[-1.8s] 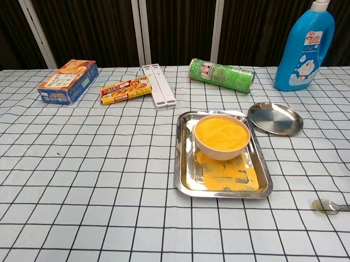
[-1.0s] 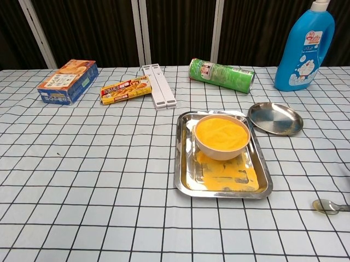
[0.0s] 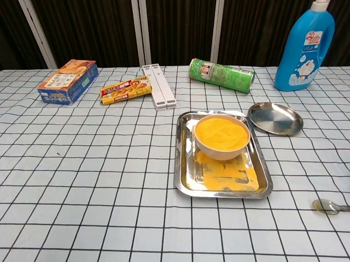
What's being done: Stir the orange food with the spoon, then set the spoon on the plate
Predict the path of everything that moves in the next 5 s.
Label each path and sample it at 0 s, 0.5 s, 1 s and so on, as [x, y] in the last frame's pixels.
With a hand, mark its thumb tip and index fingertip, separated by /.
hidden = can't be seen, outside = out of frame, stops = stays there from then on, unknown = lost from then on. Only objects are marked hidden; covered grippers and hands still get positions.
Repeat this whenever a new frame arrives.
clear plastic spoon: [336, 207] [336, 207] [340, 208] [334, 177] [298, 140] [263, 128] [249, 128] [246, 129] stops
five-fingered robot hand: outside outside outside [349, 157]/[349, 145] [323, 140]/[321, 131] [289, 128]/[286, 121] [275, 128]/[272, 122] [273, 131]/[262, 112] [278, 139]/[265, 114] [283, 143]/[269, 119] [284, 145]/[270, 123]

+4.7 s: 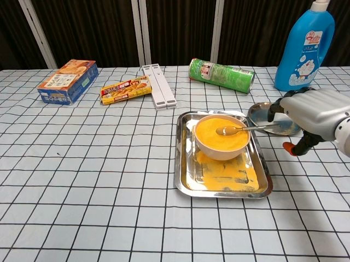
clear plastic spoon: [246, 129] [246, 129] [246, 129] [246, 129] [246, 129] [246, 129] [245, 129] [245, 130] [245, 131] [245, 128] [242, 120]
five-fingered robot hand: [285, 145]/[270, 121] [283, 146]/[270, 124] [271, 135]/[256, 112] [260, 137]/[250, 121] [258, 134]/[249, 120] [259, 136]/[252, 124] [260, 134]/[255, 127] [260, 133]/[256, 127] [260, 130]/[257, 126] [261, 128]/[257, 123] [259, 120]/[255, 115]

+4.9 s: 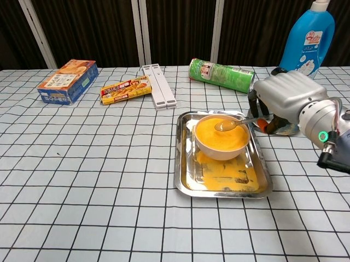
clear plastic spoon: [242, 122] [239, 114] [239, 109] [243, 111] [240, 118] [240, 118] [246, 114] [242, 119] [236, 117] [226, 118] [227, 124]
five-fingered robot hand: [259, 122]/[255, 117] [256, 111]/[253, 106] [256, 103]/[251, 98] [258, 105]/[253, 100] [254, 111]/[249, 106] [254, 109]/[249, 105] [259, 105]/[255, 101] [254, 111]/[249, 106] [248, 107]/[242, 103] [238, 107]/[233, 103] [240, 114]/[235, 110]

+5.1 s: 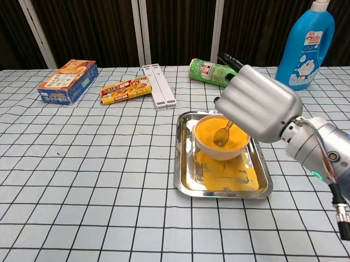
clear plastic spoon: [229, 126] [237, 125] [241, 121] [235, 126] [242, 124] [245, 116] [254, 113] [249, 121] [241, 120] [250, 121] [245, 123]
five-fingered robot hand: [241, 115]/[236, 111] [251, 116]/[246, 111] [254, 111]/[250, 107] [250, 117]/[245, 112] [257, 117]/[252, 113] [262, 109]/[257, 104] [271, 107]/[266, 102] [264, 115]/[259, 110] [256, 113]/[251, 108] [265, 113]/[260, 108] [260, 116]/[255, 111]

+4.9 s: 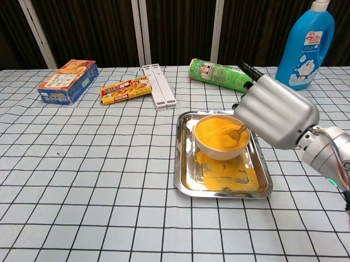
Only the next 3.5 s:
clear plastic spoon: [246, 126] [245, 113] [248, 110] [262, 83] [296, 101] [290, 111] [290, 118] [290, 119]
five-fingered robot hand: [260, 120]/[255, 115] [260, 105]/[255, 100] [262, 101]/[257, 96] [281, 74]/[276, 68] [314, 96]/[310, 91] [307, 108]/[304, 103] [308, 106]/[293, 73] outside

